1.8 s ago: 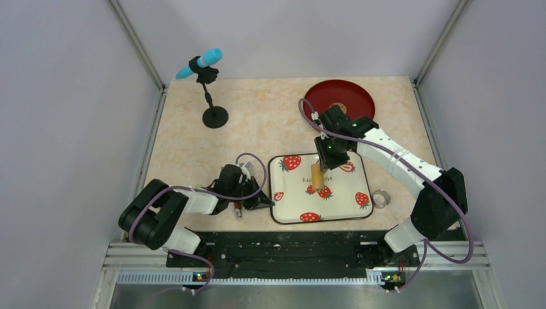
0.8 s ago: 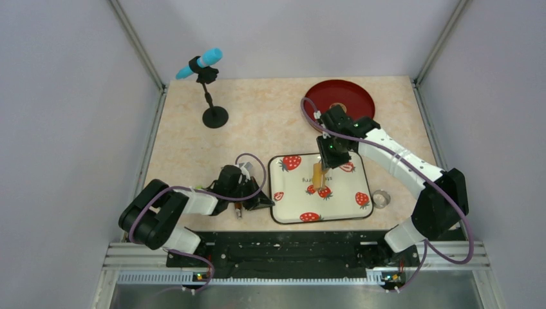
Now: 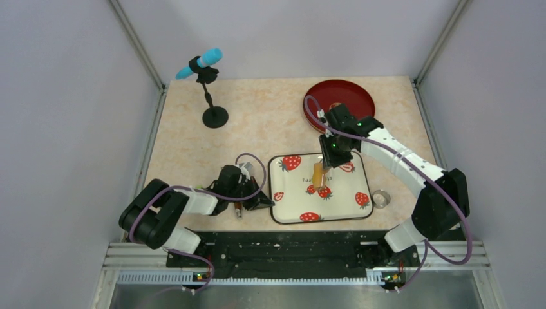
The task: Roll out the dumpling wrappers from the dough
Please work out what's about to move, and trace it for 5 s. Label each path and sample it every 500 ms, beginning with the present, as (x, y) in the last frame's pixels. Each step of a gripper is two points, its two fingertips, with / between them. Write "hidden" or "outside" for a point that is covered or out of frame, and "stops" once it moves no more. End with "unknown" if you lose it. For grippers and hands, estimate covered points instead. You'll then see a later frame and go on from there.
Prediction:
wooden dough roller: (322, 172) (312, 173) (309, 173) (309, 173) (308, 173) (307, 173) (304, 170) (326, 188) (336, 188) (326, 177) (314, 173)
strawberry-print tray: (320, 189) (309, 189) (307, 189) stops
yellow dough: (317, 175) (308, 176) (305, 177) (305, 178) (305, 178) (305, 178) (305, 178) hidden hidden hidden (310, 183)
robot's left gripper: (273, 203)/(273, 203) (261, 200)/(261, 200) (257, 202)/(257, 202) (257, 202)/(257, 202) (257, 202)/(257, 202) (257, 202)/(257, 202) (256, 201)/(256, 201) (256, 201)/(256, 201) (254, 202)/(255, 201) (250, 188)/(259, 183) (283, 180)/(290, 177)
robot's right gripper: (328, 169)/(333, 168) (320, 167)/(326, 166) (315, 169)/(320, 167) (315, 170)/(320, 168) (314, 170)/(319, 168) (313, 170)/(318, 168) (309, 166)/(314, 164) (324, 187)/(329, 185) (323, 173)/(328, 171) (314, 153)/(319, 152) (305, 151)/(310, 150)

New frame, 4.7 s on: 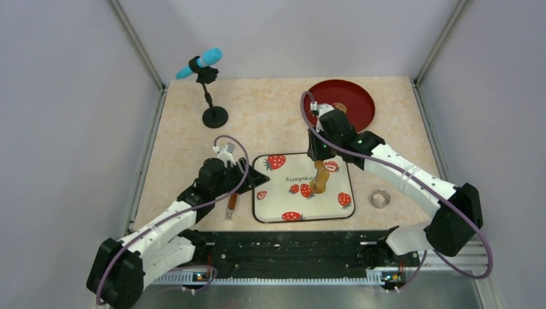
wooden dough roller: (321, 175) (311, 172) (312, 172) (311, 169) (310, 167) (309, 166) (308, 166) stops
yellow dough: hidden (310, 183) (312, 183) (311, 181) (309, 179) (307, 178) (304, 178) (309, 176) (307, 173) (301, 171) (304, 174)
robot's left gripper: (261, 181)/(269, 178) (295, 175)/(301, 172) (298, 176)/(303, 174) (295, 178)/(300, 175) (295, 180)/(301, 178) (288, 185)/(294, 183) (286, 177)/(292, 174) (290, 179)/(296, 176) (301, 184)/(306, 182) (295, 187)/(301, 184) (288, 174)/(291, 168)
robot's right gripper: (310, 153)/(315, 152) (304, 148)/(309, 147) (309, 146)/(313, 146) (309, 139)/(314, 139) (310, 141)/(314, 141) (309, 141)/(313, 142) (308, 141)/(313, 142) (309, 141)/(313, 142) (309, 139)/(313, 140) stops

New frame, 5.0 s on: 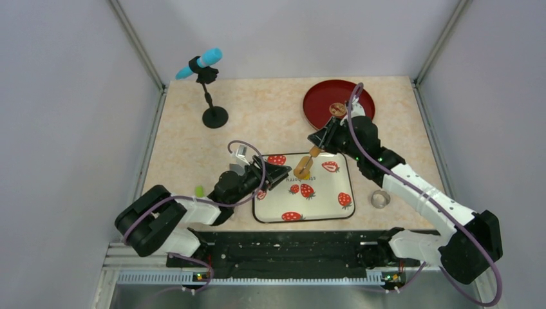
wooden dough roller: (307, 162) (308, 161) (309, 159) (308, 159) (311, 164) (309, 164) (306, 163) (303, 162) (283, 160) (278, 159) (273, 158)
yellow dough: (305, 174) (305, 173) (310, 168) (321, 190) (326, 189) stops
robot's left gripper: (288, 173)/(291, 167) (295, 170)/(296, 165) (299, 173)/(300, 168) (307, 178)/(309, 174) (283, 173)/(292, 170) (307, 166)/(317, 168) (322, 174)/(323, 174) (297, 174)/(297, 174) (271, 170)/(271, 170) stops
robot's right gripper: (311, 136)/(315, 137) (311, 136)/(315, 137) (314, 133)/(318, 134) (314, 131)/(317, 133) (313, 138)/(317, 139) (312, 142)/(316, 142) (314, 144)/(318, 144) (316, 133)/(332, 138) (306, 141)/(316, 151) (289, 150)/(296, 159) (286, 156)/(293, 164)

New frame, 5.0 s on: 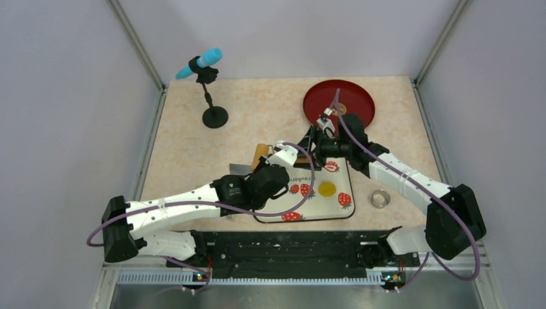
wooden dough roller: (273, 158) (274, 159) (294, 161) (317, 162) (329, 169) (334, 178) (334, 179) (333, 180) (332, 180) stops
robot's left gripper: (269, 167)/(269, 167) (270, 168)/(270, 168) (277, 168)/(297, 176) (249, 185)/(261, 179) (251, 197)/(258, 193) (253, 196)/(253, 196) stops
robot's right gripper: (287, 157)/(293, 165) (286, 160)/(288, 162) (296, 164)/(300, 165) (329, 150)/(334, 150) (336, 162)/(342, 163) (340, 171)/(346, 171) (339, 174)/(344, 174) (337, 175)/(343, 175) (336, 177)/(341, 177) stops

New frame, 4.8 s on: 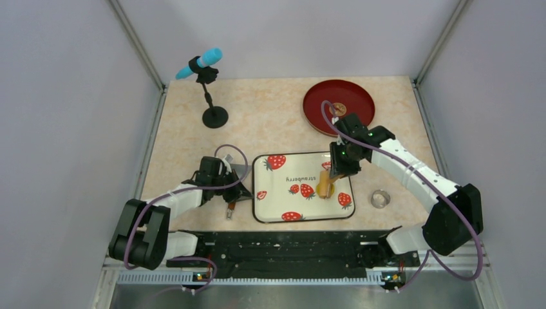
wooden dough roller: (328, 181) (328, 180) (312, 171) (308, 177) (309, 178) (310, 178) (307, 178) (305, 178) (302, 179) stops
strawberry-print tray: (303, 187) (303, 187) (303, 187) (303, 187) (303, 187) (303, 187) (299, 186) (296, 186) (292, 186) stops
yellow dough: (325, 189) (325, 189) (303, 175) (305, 186) (305, 186) (305, 186) (302, 185) (300, 185) (296, 186) stops
robot's left gripper: (252, 195)/(252, 195) (252, 193)/(255, 191) (254, 191)/(254, 191) (254, 191)/(254, 191) (254, 191)/(254, 191) (254, 191)/(254, 191) (250, 188)/(250, 188) (248, 186)/(248, 186) (243, 185)/(243, 185) stops
robot's right gripper: (333, 179)/(339, 179) (330, 176)/(336, 176) (318, 165)/(323, 165) (313, 172)/(318, 172) (316, 172)/(321, 172) (318, 172)/(323, 172) (316, 174)/(321, 174) (314, 175)/(320, 175) (311, 176)/(317, 177) (311, 178)/(316, 179) (310, 181)/(316, 181)

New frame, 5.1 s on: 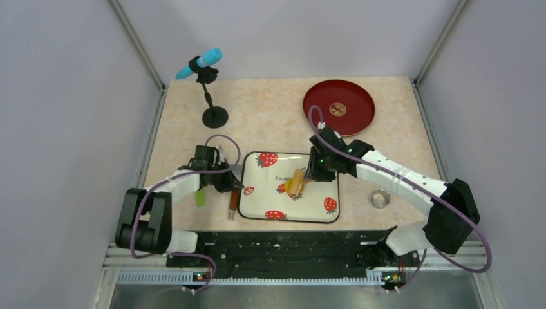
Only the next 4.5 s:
wooden dough roller: (301, 181) (303, 182) (305, 183) (308, 185) (327, 191) (323, 184) (310, 173) (310, 170) (306, 166) (307, 166)
strawberry-print tray: (290, 187) (290, 187) (290, 187) (290, 187) (290, 187) (294, 182) (300, 176) stops
yellow dough: (294, 186) (294, 186) (294, 186) (294, 187) (294, 187) (299, 181) (304, 174) stops
robot's left gripper: (240, 186)/(240, 186) (241, 186)/(241, 186) (241, 186)/(241, 186) (241, 186)/(241, 186) (241, 186)/(241, 186) (245, 187)/(245, 187) (255, 186)/(255, 186) stops
robot's right gripper: (310, 181)/(316, 182) (312, 185)/(318, 185) (313, 185)/(318, 186) (315, 188)/(321, 189) (333, 191)/(340, 190) (321, 166)/(327, 165) (312, 166)/(318, 165) (312, 165)/(317, 163) stops

